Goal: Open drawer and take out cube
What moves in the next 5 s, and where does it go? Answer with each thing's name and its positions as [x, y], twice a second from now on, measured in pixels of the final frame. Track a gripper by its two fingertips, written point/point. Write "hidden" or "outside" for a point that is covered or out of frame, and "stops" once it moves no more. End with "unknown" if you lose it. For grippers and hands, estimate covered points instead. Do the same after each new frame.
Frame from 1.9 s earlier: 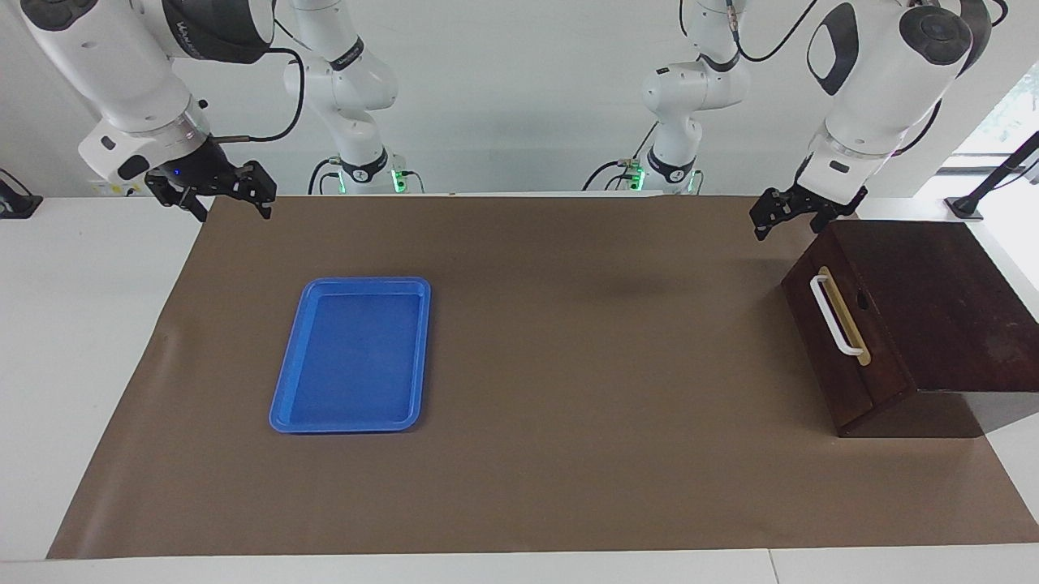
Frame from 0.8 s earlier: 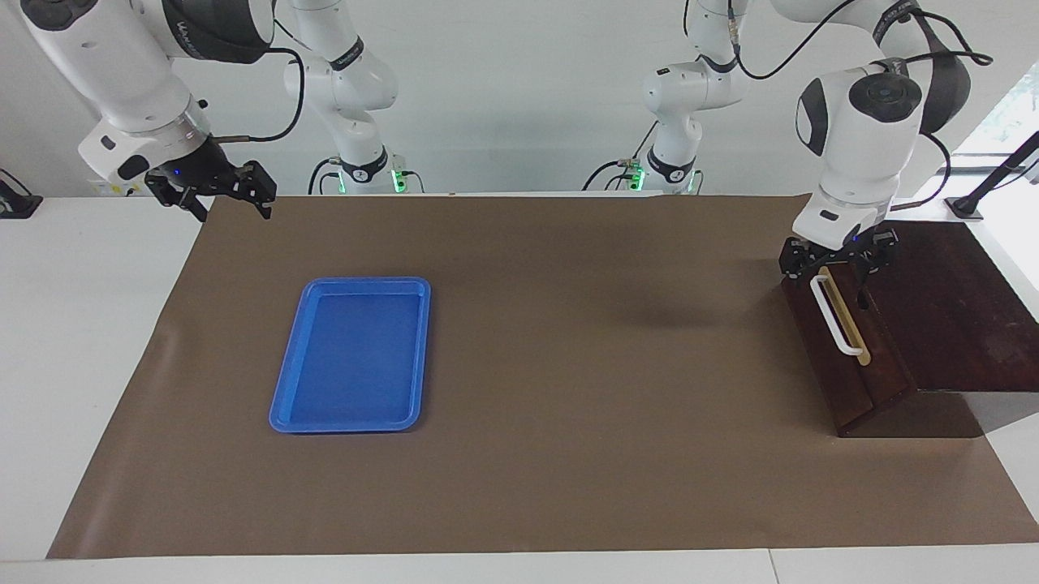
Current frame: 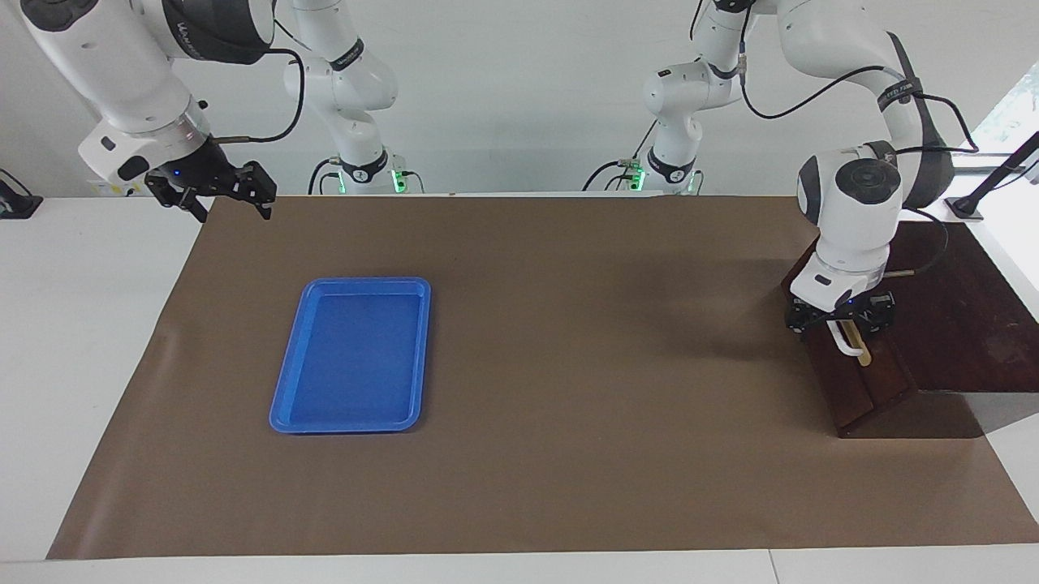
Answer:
wooden drawer with white handle: [888, 318] [888, 318] [888, 318] [888, 318] [884, 318] [836, 318] [815, 318] stops
robot's left gripper: [806, 338]/[863, 336] [804, 338]/[861, 336] [788, 340]/[843, 339] [789, 339]/[845, 340] [792, 340]/[848, 340] [746, 344]/[800, 343] [701, 338]/[753, 336] [774, 318]/[826, 304] [815, 325]/[856, 304] [796, 320]/[832, 299] [804, 318]/[825, 305]

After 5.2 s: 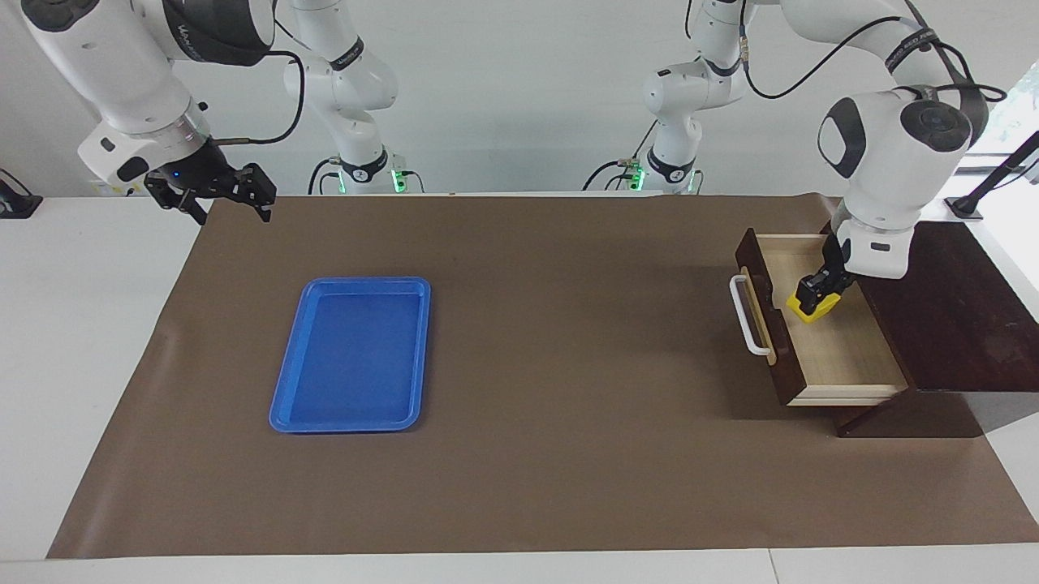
yellow cube: [813, 302] [695, 280] [586, 257] [567, 253] [557, 252] [541, 254] stops
robot's left gripper: [809, 309]/[831, 295] [699, 293]/[711, 272] [596, 273]/[596, 250] [568, 260]/[567, 237] [567, 265]/[565, 242] [550, 268]/[547, 246] stops
robot's right gripper: [204, 220]/[264, 217] [210, 221]/[269, 219] [288, 233]/[329, 245] [402, 269]/[424, 296] [471, 274]/[481, 310] [509, 259]/[520, 297] [522, 247]/[532, 285] [522, 237]/[532, 275] [523, 236]/[533, 274] [523, 235]/[533, 273] [528, 245]/[533, 268]

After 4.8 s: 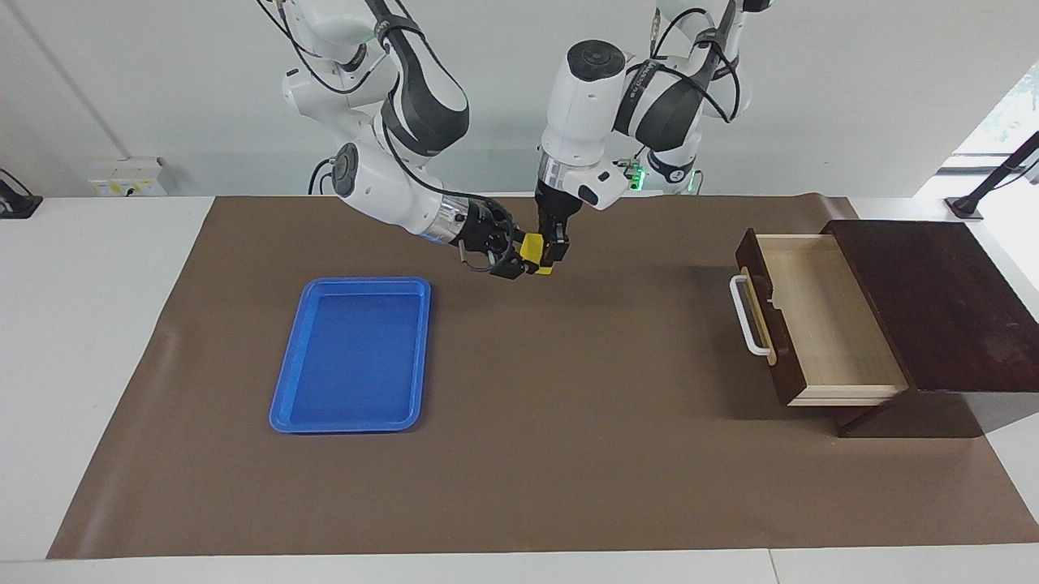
wooden drawer with white handle: [813, 318] [813, 318] [813, 318] [814, 318] [818, 318] [842, 318] [875, 318] [888, 318] stops
yellow cube: [536, 253] [532, 252] [522, 256] [488, 273] [421, 301] [381, 337] [375, 362] [375, 371] stops
robot's left gripper: [545, 267]/[541, 245] [546, 266]/[541, 242] [625, 291]/[606, 252] [725, 322]/[708, 282] [776, 332]/[761, 292] [796, 330]/[780, 290] [863, 324]/[842, 285] [865, 323]/[846, 284] [848, 314]/[835, 273] [797, 297]/[809, 258] [772, 255]/[815, 232]
robot's right gripper: [527, 243]/[534, 269] [528, 243]/[533, 266] [525, 242]/[531, 265] [482, 264]/[482, 288] [406, 285]/[404, 309] [373, 334]/[371, 358] [371, 357]/[369, 381] [371, 365]/[370, 389] [372, 367]/[371, 390] [369, 359]/[367, 398] [352, 350]/[356, 388]

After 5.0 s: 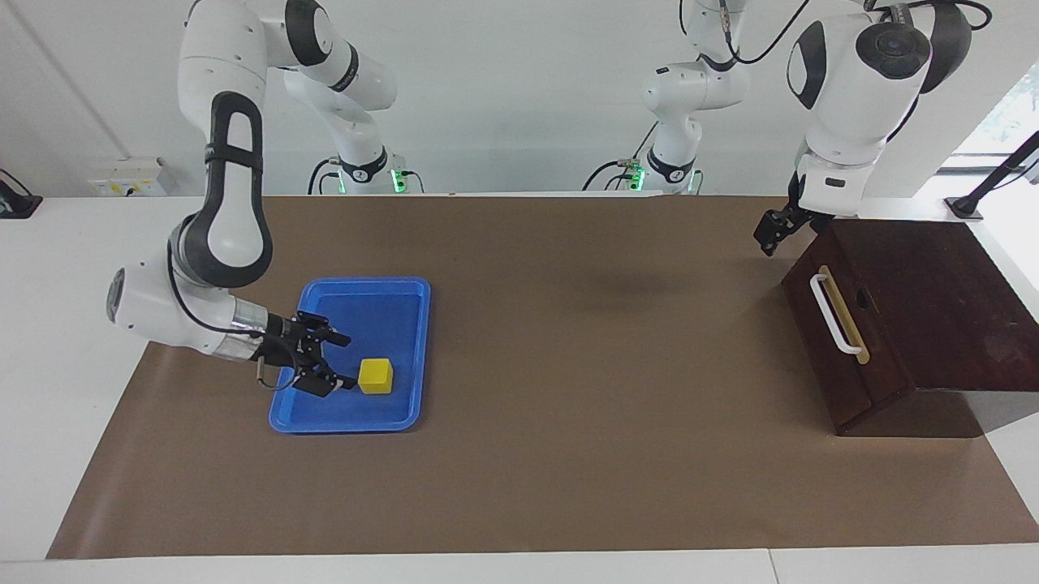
robot's left gripper: [771, 253]/[815, 230] [750, 231]/[799, 218] [748, 231]/[798, 217] [738, 223]/[787, 213] [733, 232]/[782, 224] [746, 220]/[795, 211] stops
robot's right gripper: [349, 346]/[354, 385] [305, 289]/[325, 320] [266, 256]/[309, 270] [222, 209]/[280, 207] [210, 210]/[271, 208] [208, 217]/[270, 214] [209, 216]/[271, 214] stops

